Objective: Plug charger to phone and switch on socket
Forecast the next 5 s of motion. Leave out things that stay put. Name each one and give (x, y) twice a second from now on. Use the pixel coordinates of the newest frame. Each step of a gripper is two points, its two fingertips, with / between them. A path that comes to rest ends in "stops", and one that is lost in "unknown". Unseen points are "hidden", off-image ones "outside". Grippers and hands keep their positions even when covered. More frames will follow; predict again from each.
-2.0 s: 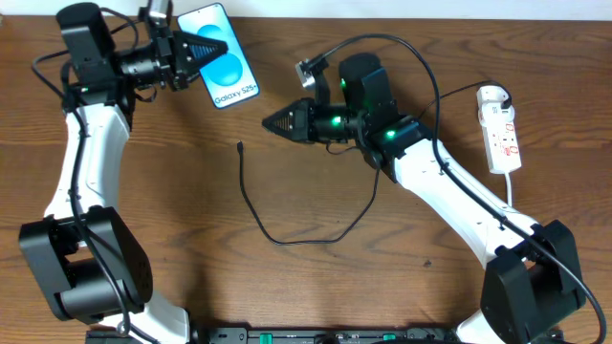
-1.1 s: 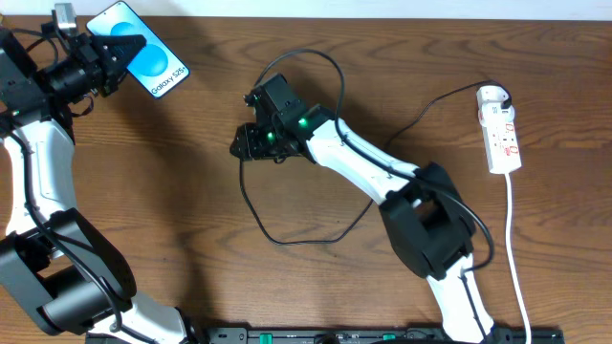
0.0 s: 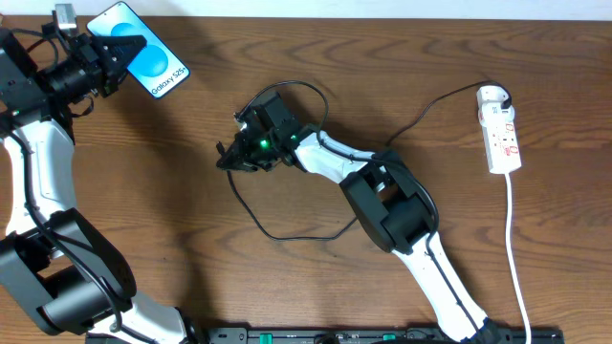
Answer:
blue-screen Galaxy phone: (139, 50) (151, 51) (175, 54) (196, 53) (208, 52) stops
black charger cable: (370, 188) (375, 184) (377, 175) (373, 174) (364, 173) (359, 172) stops
robot's left gripper: (144, 40)/(144, 39) (150, 42)/(150, 41) (179, 45)/(179, 44) (212, 43)/(211, 42) (217, 43)/(216, 42) (216, 42)/(216, 41) (219, 42)/(219, 41) (214, 40)/(214, 39) (212, 39)/(212, 39) (212, 39)/(212, 39) (222, 40)/(222, 39)
robot's right gripper: (222, 165)/(222, 165) (246, 135)/(246, 135) (251, 143)/(251, 143) (242, 138)/(242, 138) (239, 136)/(239, 136) (238, 132)/(238, 132) (236, 132)/(236, 132) (236, 136)/(236, 136) (242, 132)/(242, 132) stops

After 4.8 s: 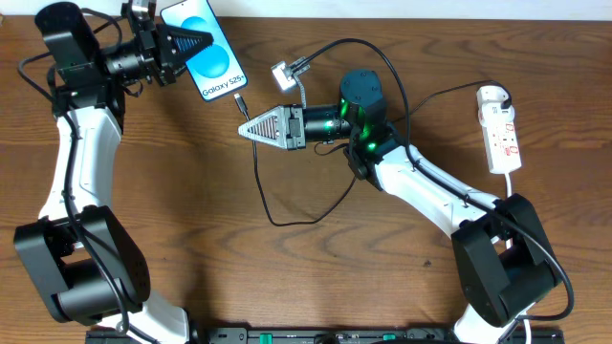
blue-screen Galaxy phone: (204, 50) (213, 50) (215, 50) (212, 48) (210, 48) (212, 48) (217, 49) (221, 48) stops
robot's left gripper: (214, 40)/(214, 39) (223, 40)/(223, 39) (223, 40)/(223, 39) (219, 38)/(219, 37) (219, 38)/(219, 37) (219, 39)/(219, 38) (226, 40)/(226, 39) (226, 39)/(226, 38) (232, 39)/(232, 39) stops
robot's right gripper: (242, 131)/(242, 131) (242, 131)/(242, 131) (242, 130)/(242, 130) (242, 131)/(242, 131) (242, 131)/(242, 131) (242, 131)/(242, 131) (242, 131)/(242, 131) (242, 129)/(242, 129) (245, 124)/(245, 124) (248, 120)/(248, 120) (248, 119)/(248, 119)

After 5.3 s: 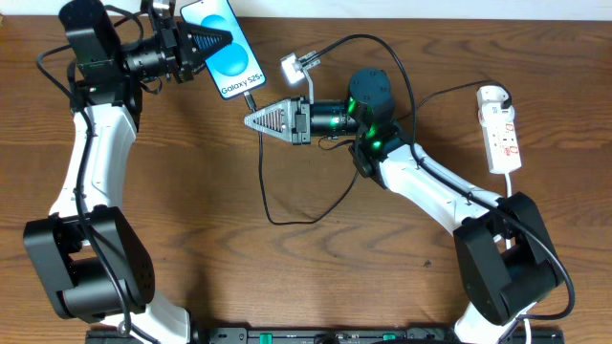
blue-screen Galaxy phone: (223, 47) (231, 47) (234, 46) (240, 53) (243, 71) (247, 97) (245, 120) (244, 144) (244, 155) stops
black charger cable: (359, 171) (359, 171) (360, 168) (361, 166) (363, 171) (365, 179) (372, 185) (378, 192) (382, 195) stops
robot's left gripper: (233, 39)/(233, 38) (243, 39)/(243, 38) (245, 39)/(245, 38) (251, 47)/(251, 47) (247, 54)/(247, 53) (252, 94)/(253, 93) (249, 136)/(250, 135) (245, 149)/(246, 148) (239, 157)/(250, 149) (216, 169)/(234, 160) (187, 148)/(210, 139)
robot's right gripper: (248, 119)/(248, 119) (248, 120)/(248, 120) (255, 114)/(255, 114) (257, 108)/(260, 107) (278, 117)/(286, 120) (303, 147)/(321, 150) (330, 148)/(356, 146) (340, 147)/(367, 146) (342, 147)/(369, 145) (342, 147)/(370, 145) (402, 131)/(402, 131)

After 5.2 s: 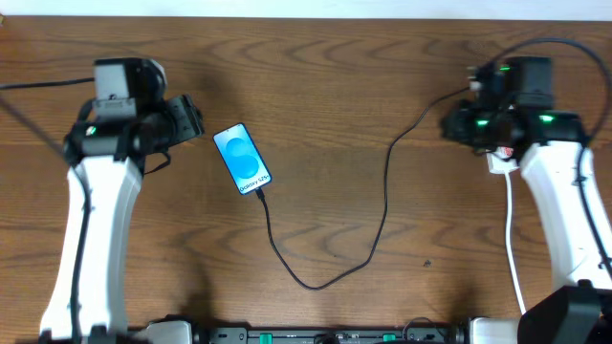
robot's left gripper: (170, 123)/(199, 112) (156, 118)/(200, 105) stops
robot's right gripper: (444, 122)/(444, 122) (533, 118)/(533, 118) (536, 118)/(536, 118) (528, 129)/(528, 129) (529, 128)/(529, 128) (523, 127)/(523, 127) (516, 124)/(516, 124) (515, 123)/(515, 123) (512, 121)/(512, 121) stops

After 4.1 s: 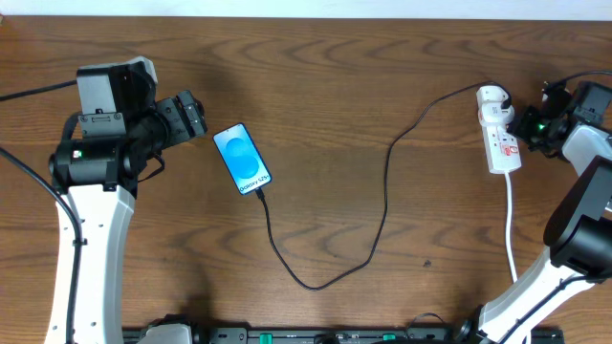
robot's right gripper: (511, 122)/(511, 122) (510, 122)/(510, 122) (508, 123)/(508, 123) (505, 128)/(505, 128) (505, 135)/(506, 136) (530, 112)/(576, 121) (525, 153)/(596, 154) (468, 155)/(537, 135) (434, 195)/(490, 182) (426, 203)/(479, 189) (426, 203)/(479, 189)

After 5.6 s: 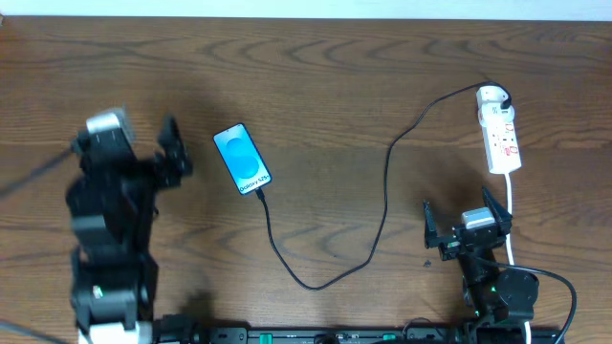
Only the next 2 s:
robot's left gripper: (118, 130)/(173, 120) (151, 189)/(202, 191) (155, 198)/(204, 199) stops

